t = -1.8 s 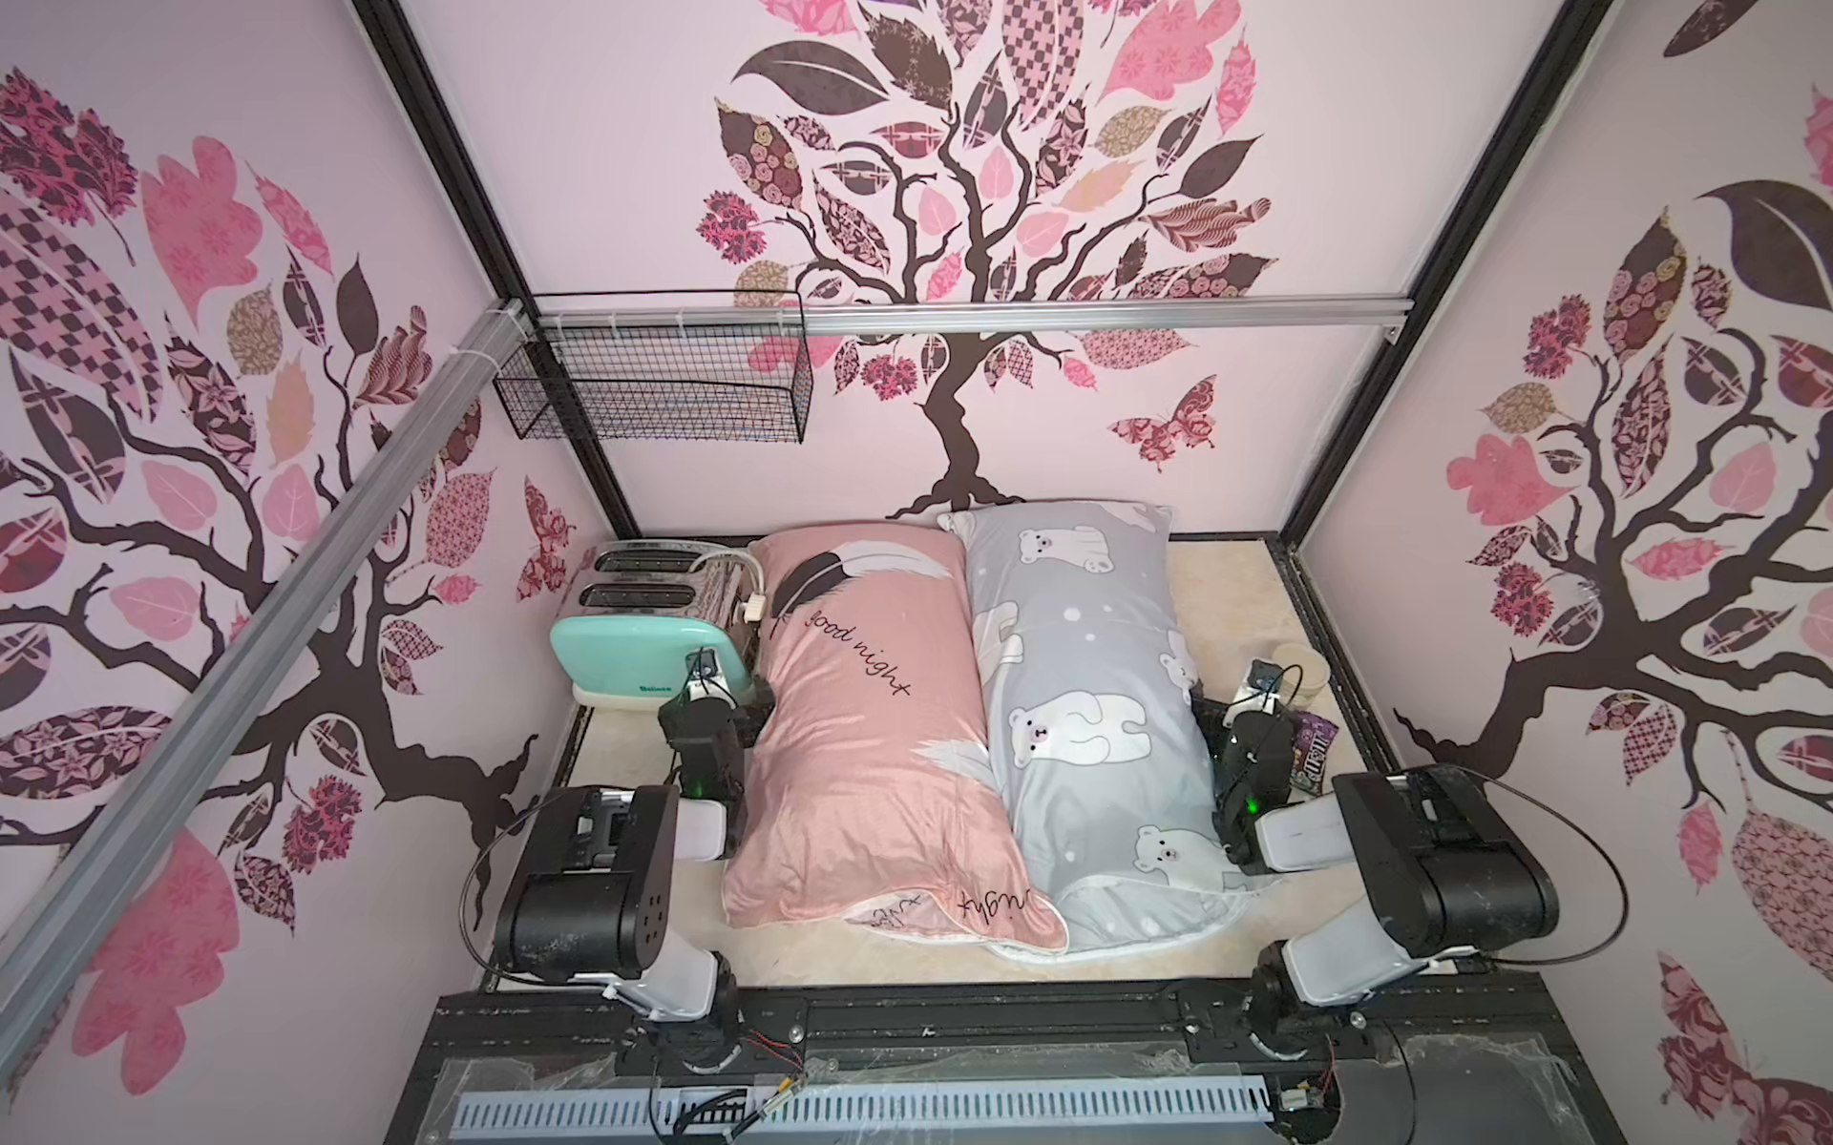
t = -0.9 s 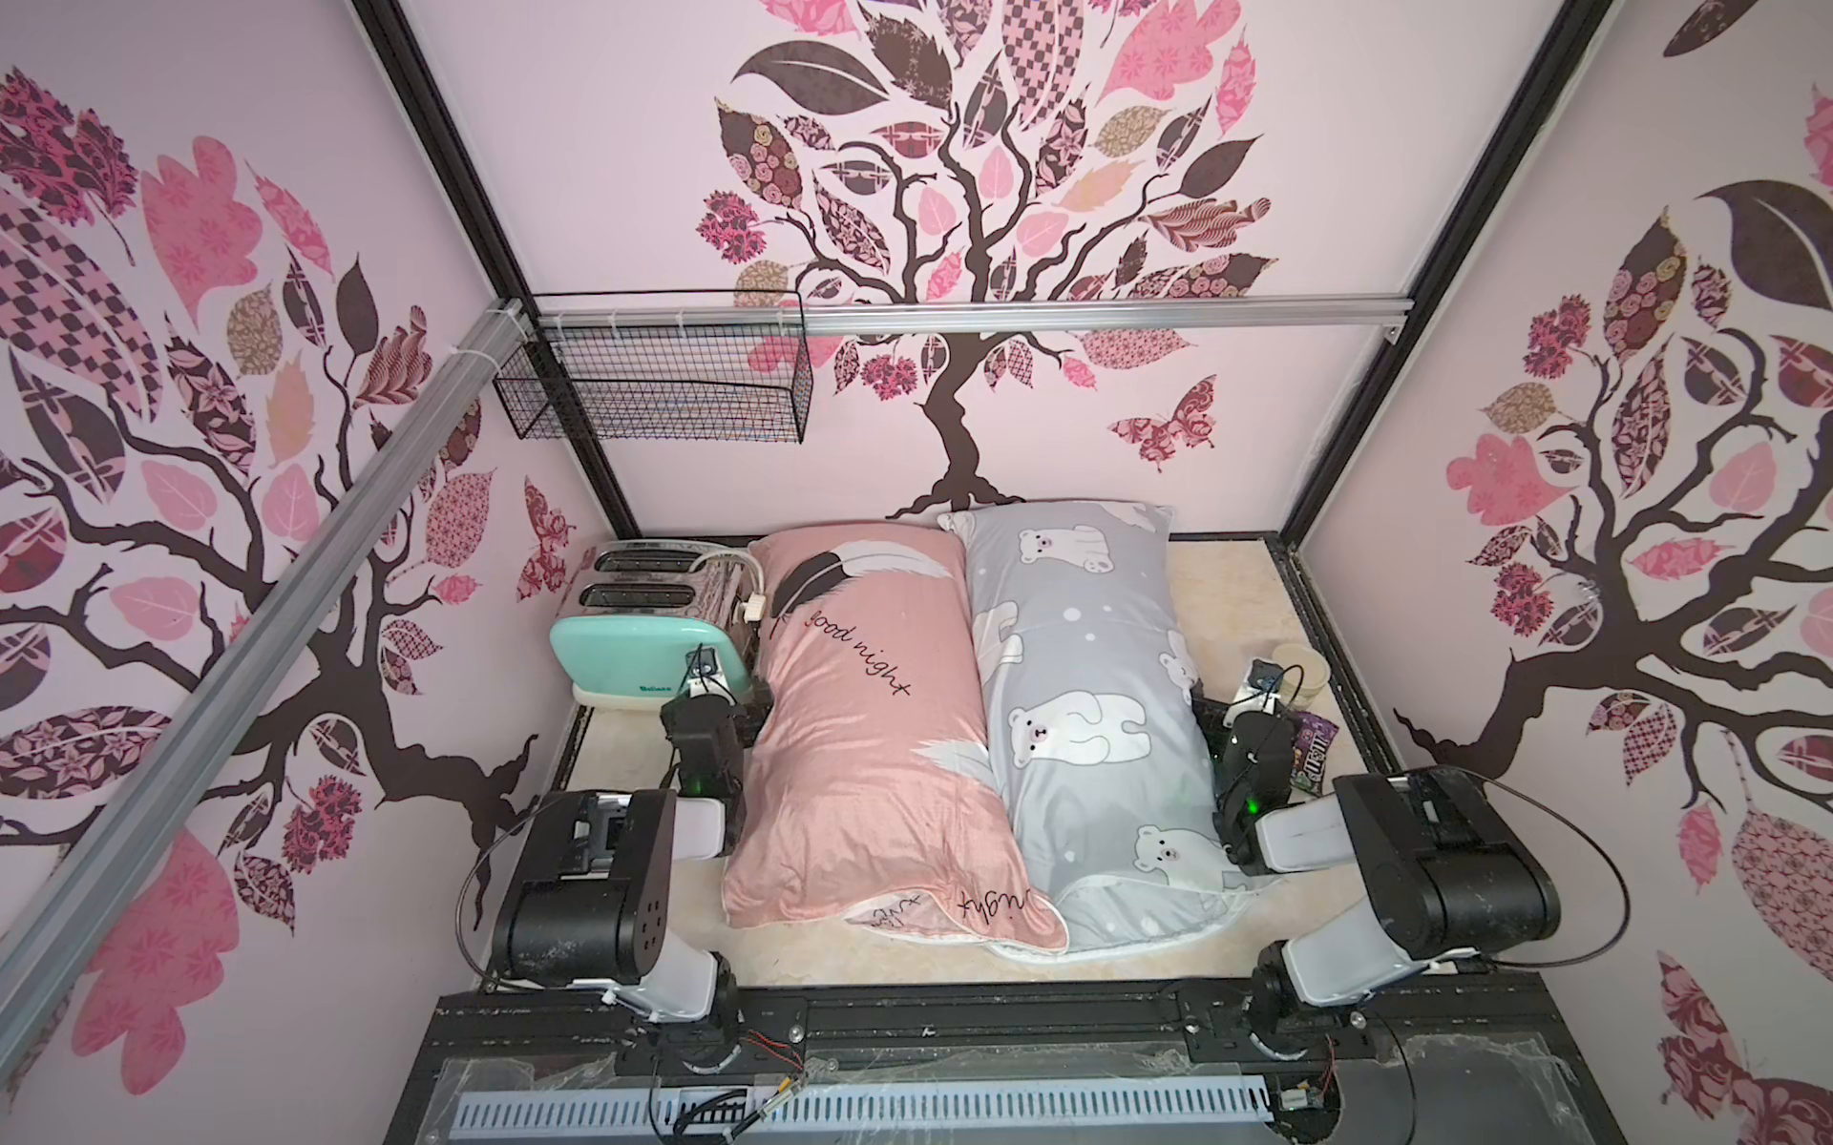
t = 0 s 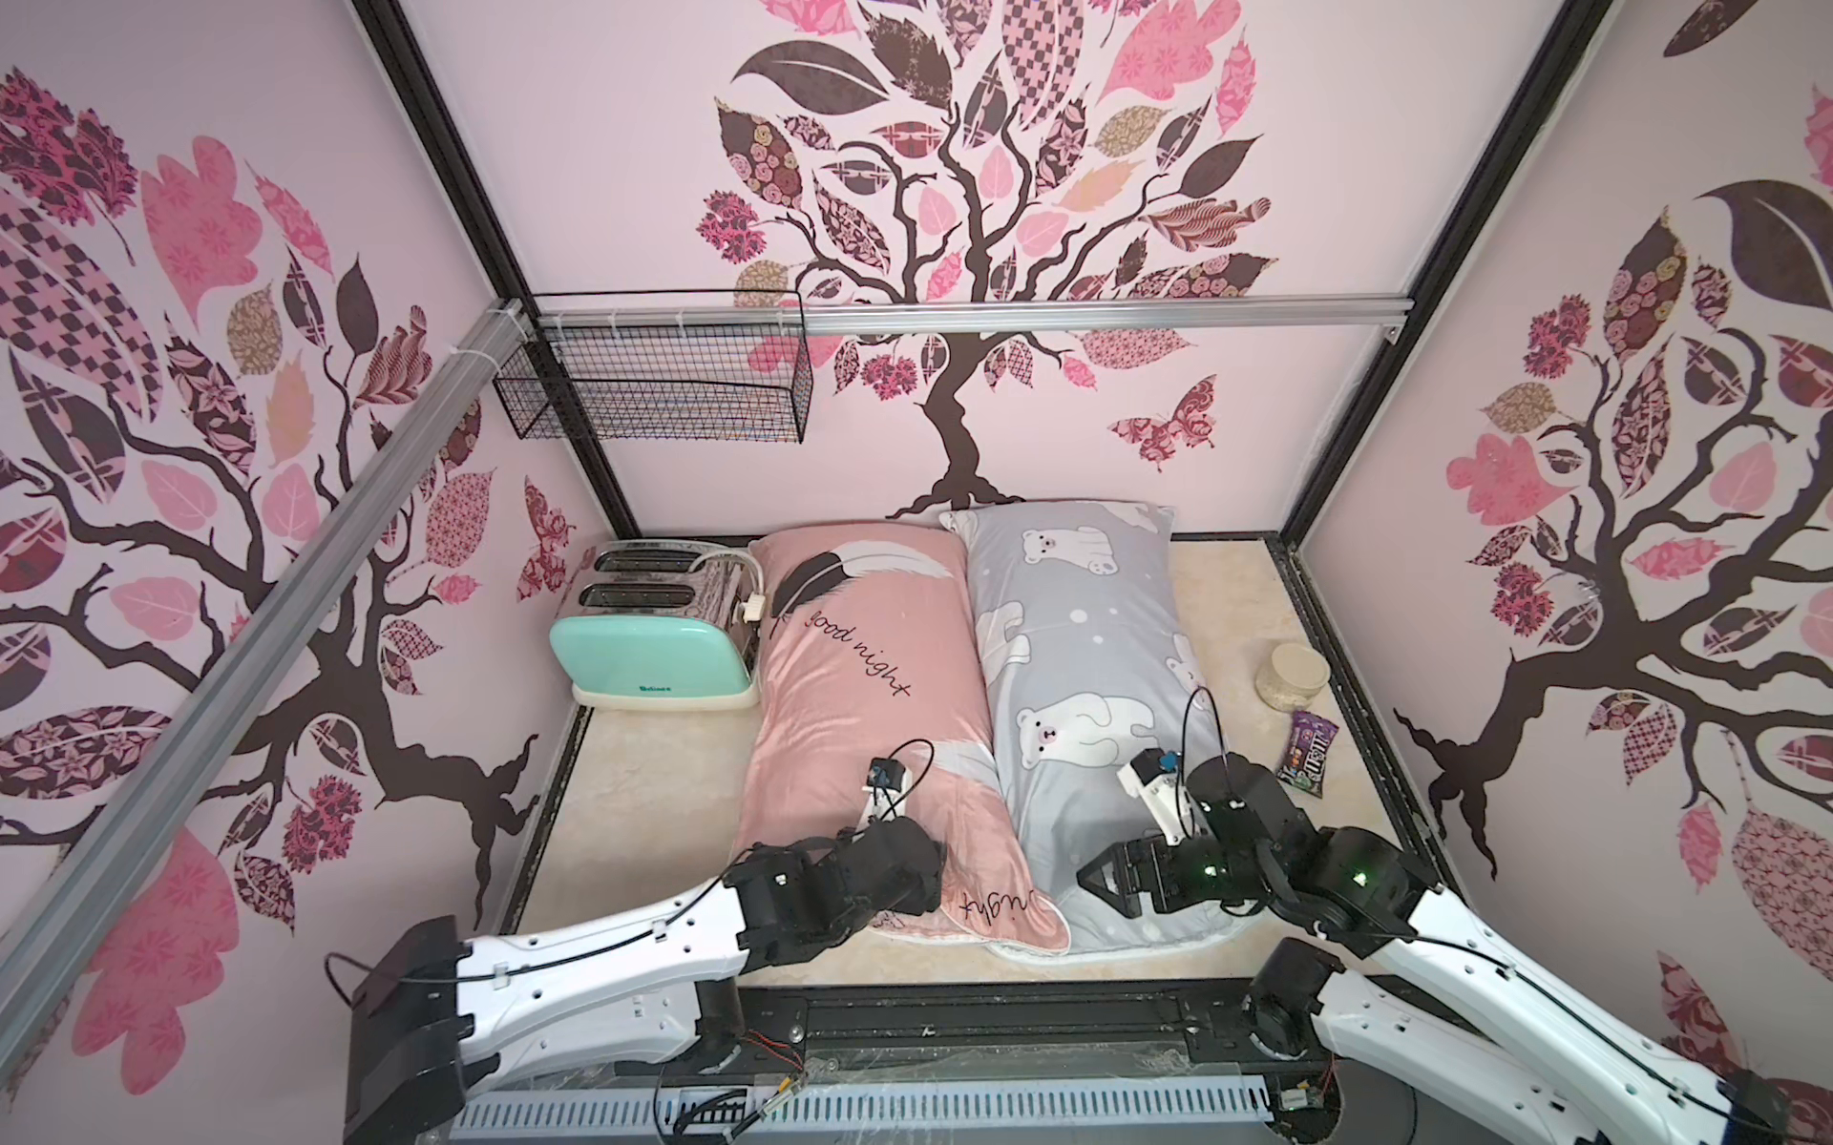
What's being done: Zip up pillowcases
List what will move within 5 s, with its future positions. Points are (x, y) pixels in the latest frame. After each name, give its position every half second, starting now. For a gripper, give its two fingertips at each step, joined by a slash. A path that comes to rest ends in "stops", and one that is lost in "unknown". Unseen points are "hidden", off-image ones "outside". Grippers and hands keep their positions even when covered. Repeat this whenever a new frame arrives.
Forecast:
robot's left gripper: (890, 844)/(943, 854) (892, 819)/(940, 818) (890, 799)/(935, 797) (847, 795)/(905, 789) (924, 875)/(944, 876) (973, 853)/(979, 851) (940, 831)/(945, 828) (920, 850)/(928, 845) (945, 861)/(956, 851) stops
robot's right gripper: (1078, 880)/(1124, 864) (1025, 916)/(1057, 911) (1002, 910)/(1019, 906) (984, 857)/(985, 857) (978, 882)/(979, 881) (973, 876)/(974, 876) (959, 853)/(960, 853) (979, 851)/(979, 850) stops

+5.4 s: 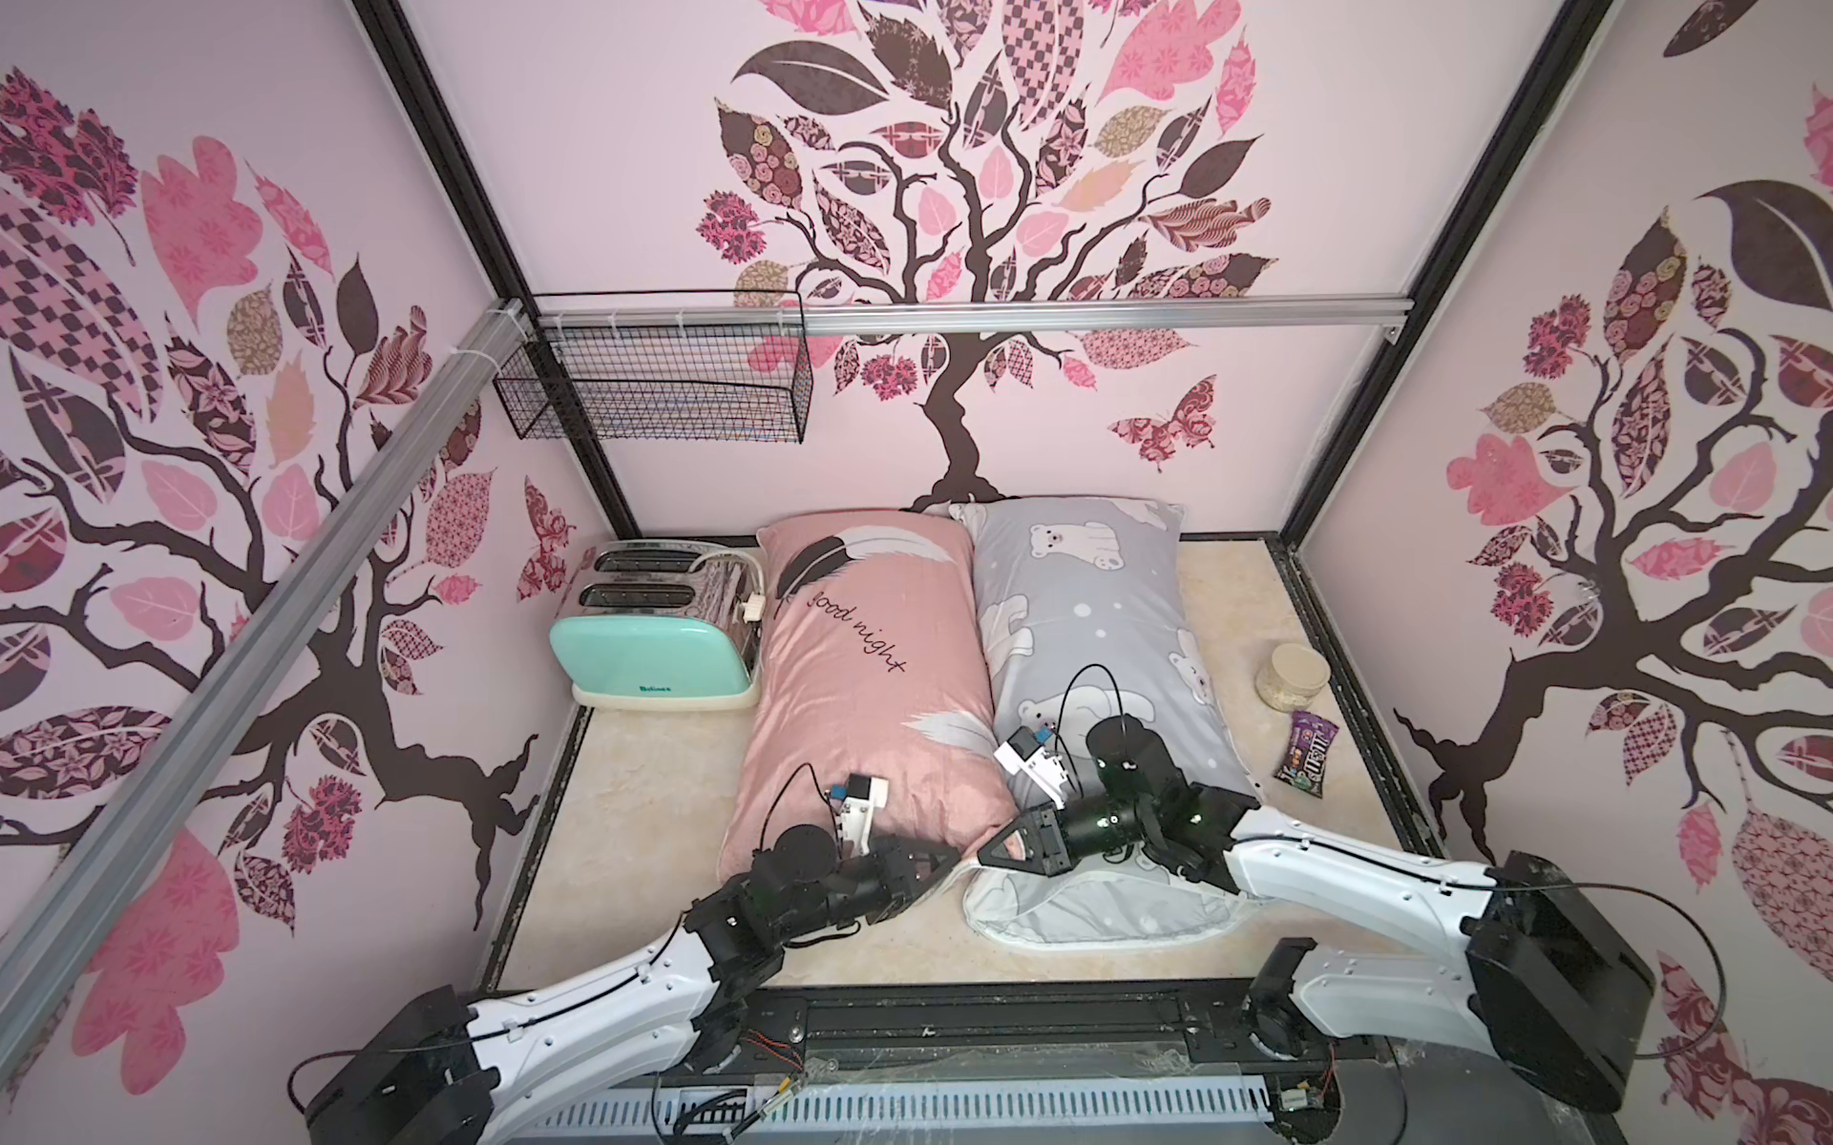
pink pillow: (868, 707) (868, 707) (870, 702) (880, 688) (892, 672) (896, 673) (901, 684) (896, 683) (882, 674) (870, 661) (863, 651)
grey bear-print pillow: (1100, 721) (1100, 721) (1100, 721) (1108, 718) (1120, 711) (1120, 707) (1120, 707) (1120, 706) (1105, 700) (1087, 690) (1078, 680)
robot's left gripper: (955, 862)/(960, 858) (955, 860)/(957, 859) (946, 851)/(946, 850) (897, 857)/(898, 856) (863, 872)/(863, 872) (823, 870)/(845, 865) (944, 742)/(967, 742) (863, 747)/(886, 746) (984, 712)/(1018, 718) (988, 703)/(1013, 703) (968, 692)/(990, 690)
robot's right gripper: (982, 854)/(982, 854) (982, 853)/(982, 853) (989, 851)/(990, 851) (1017, 775)/(1018, 775) (1033, 658)/(1034, 658) (1035, 696)/(1052, 691) (1113, 750)/(1184, 747) (1173, 734)/(1249, 751) (1106, 746)/(1159, 763) (1106, 731)/(1162, 742) (1135, 752)/(1192, 772)

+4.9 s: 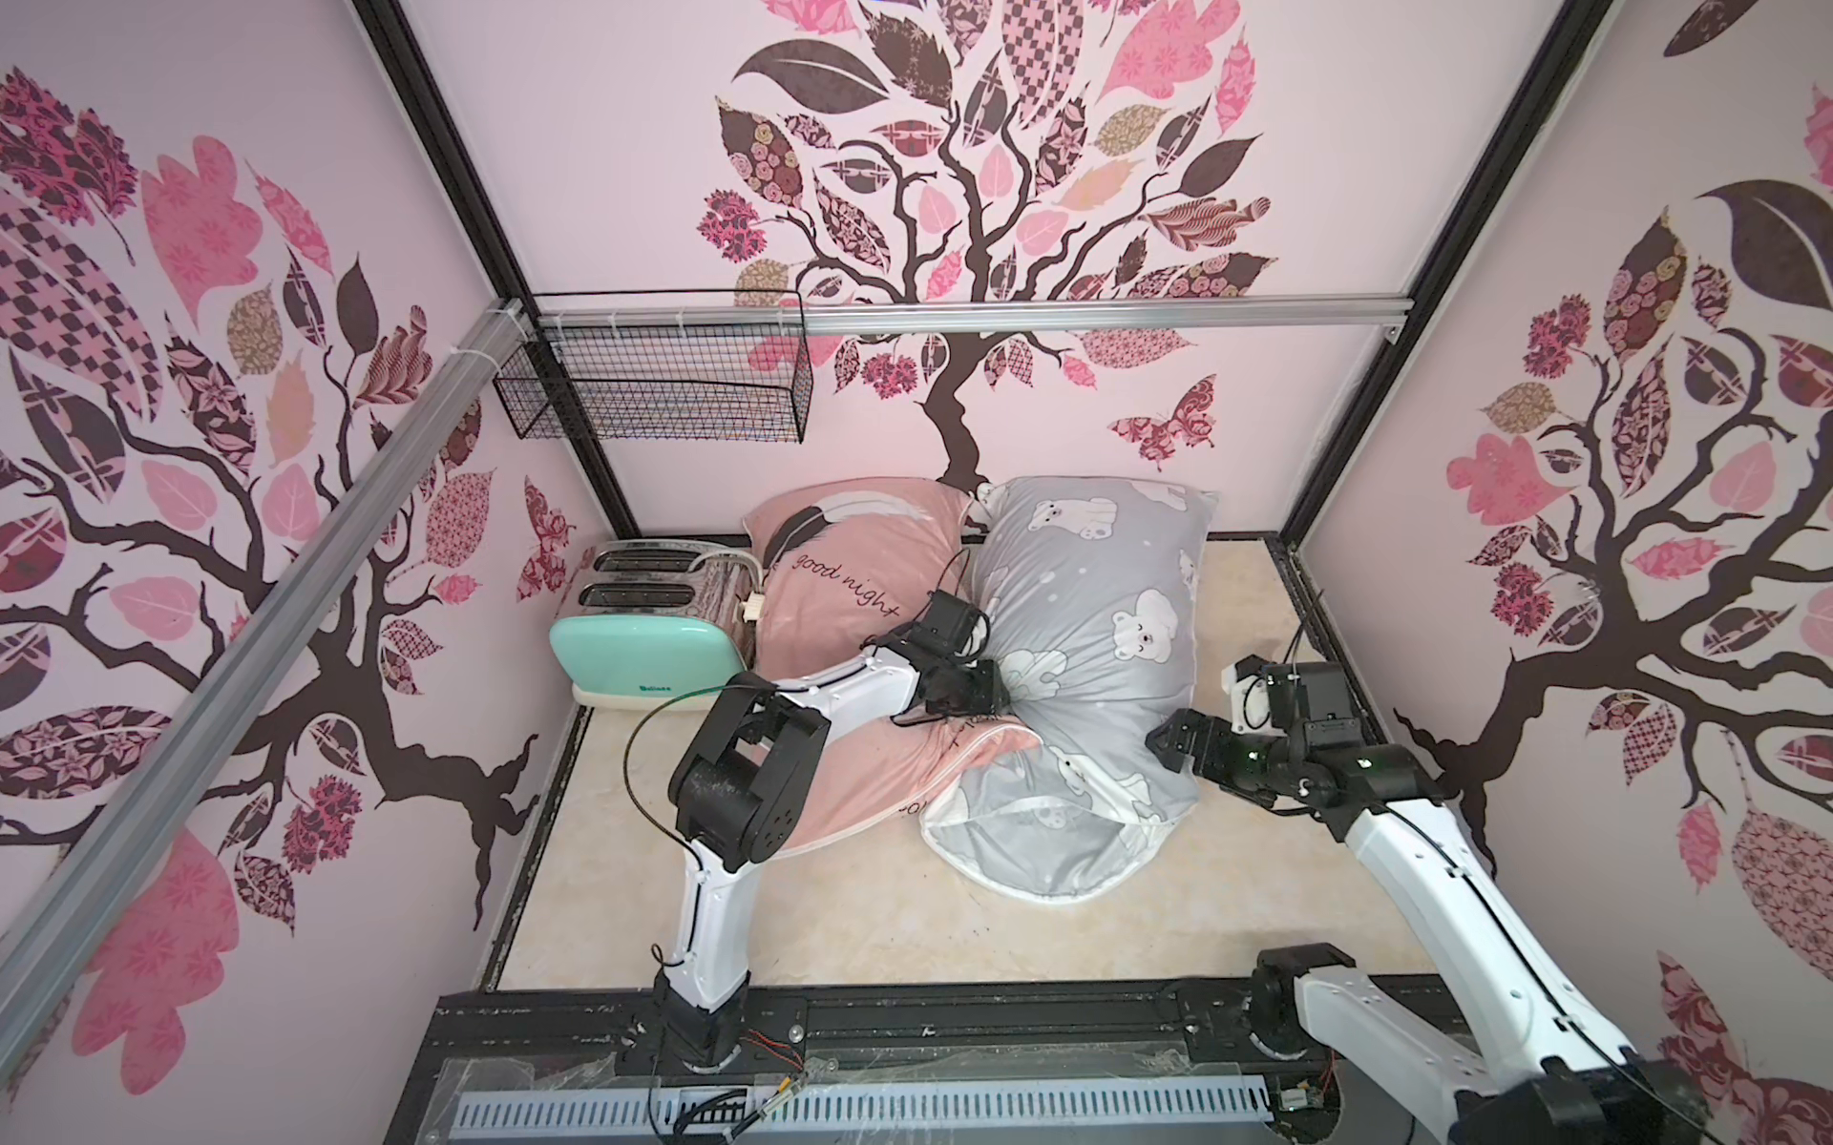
pink pillow: (865, 653) (856, 644) (848, 635) (843, 635) (838, 638) (833, 647) stops
robot's left gripper: (976, 696)/(999, 695) (955, 685)/(975, 683) (942, 680)/(960, 678) (935, 678)/(951, 676) (932, 678)/(949, 675) (918, 661)/(968, 661) (1025, 794)/(1052, 795) (1105, 802)/(1121, 796) (1032, 844)/(1057, 838) (1071, 812)/(1088, 809) (1106, 828)/(1118, 823)
robot's right gripper: (1147, 738)/(1208, 758) (1126, 755)/(1180, 769) (1091, 737)/(1133, 737) (1079, 751)/(1102, 747) (1098, 778)/(1101, 779) (1121, 773)/(1123, 773) (1113, 775)/(1114, 775) stops

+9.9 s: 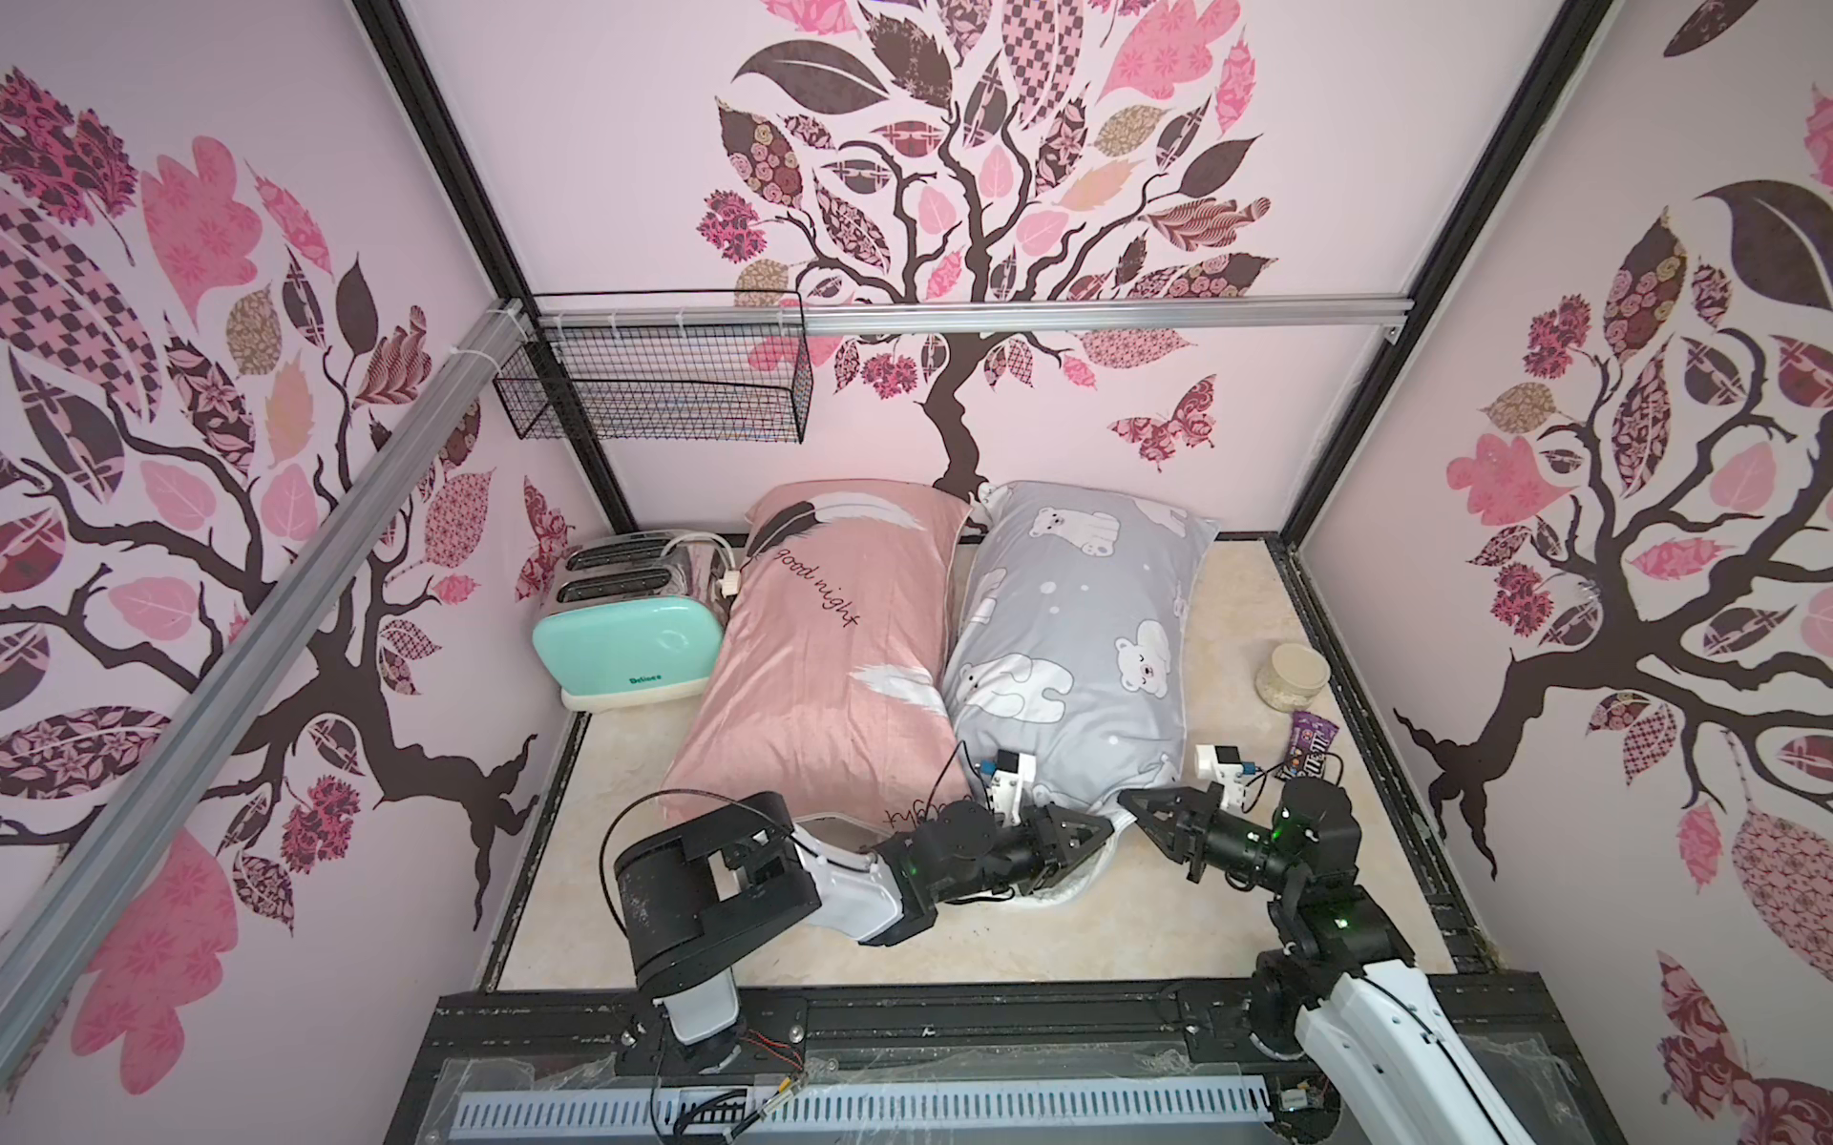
robot's left gripper: (1102, 837)/(1111, 826) (1100, 836)/(1107, 828) (1100, 833)/(1104, 829) (1100, 833)/(1102, 830) (1105, 830)/(1107, 828) (1105, 830)/(1105, 829) (1090, 829)/(1090, 829) (1074, 824)/(1075, 823) (1076, 845)/(1076, 845) (1086, 849)/(1086, 849) (1097, 809)/(1097, 809)
robot's right gripper: (1120, 797)/(1120, 799) (1120, 798)/(1120, 799) (1120, 797)/(1120, 799) (1121, 797)/(1121, 799) (1120, 797)/(1120, 799) (1123, 788)/(1123, 789) (1148, 719)/(1149, 720) (1157, 708)/(1158, 709) (1137, 747)/(1169, 766) (1147, 834)/(1172, 849) (1144, 853)/(1154, 859)

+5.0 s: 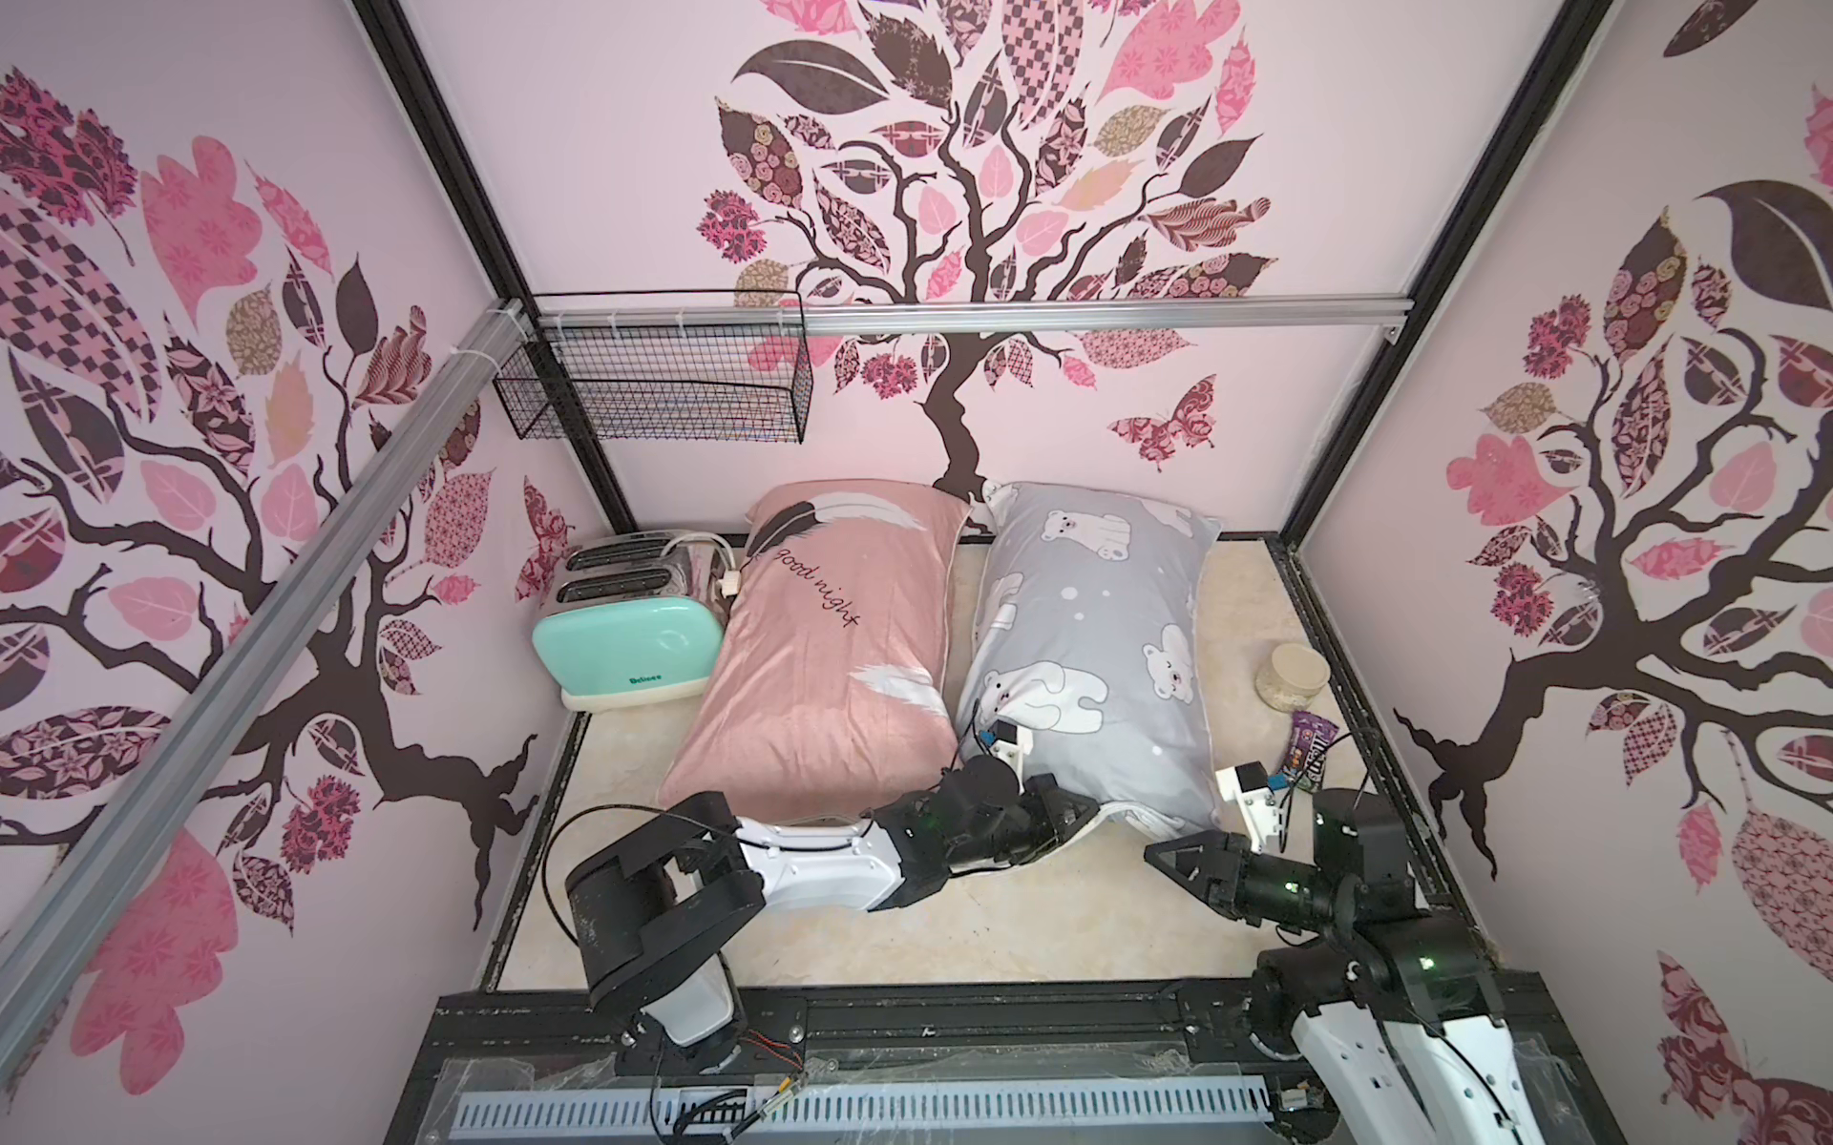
robot's left gripper: (1097, 809)/(1097, 809) (1121, 792)/(1122, 792) (1125, 790)/(1125, 790) (1128, 793)/(1128, 793) (1134, 791)/(1135, 790) (1127, 774)/(1127, 774) (1113, 772)/(1113, 772) (1122, 805)/(1123, 805) (1123, 818)/(1123, 818) (1115, 835)/(1116, 835) (1051, 877)/(1052, 876)
robot's right gripper: (1144, 853)/(1154, 859) (1107, 841)/(1118, 848) (1092, 818)/(1102, 825) (1095, 813)/(1096, 813) (1082, 820)/(1082, 820) (1075, 825)/(1102, 836) (1129, 835)/(1154, 841) (1134, 805)/(1152, 819) (1130, 804)/(1141, 815) (1152, 807)/(1152, 808) (1172, 788)/(1172, 789)

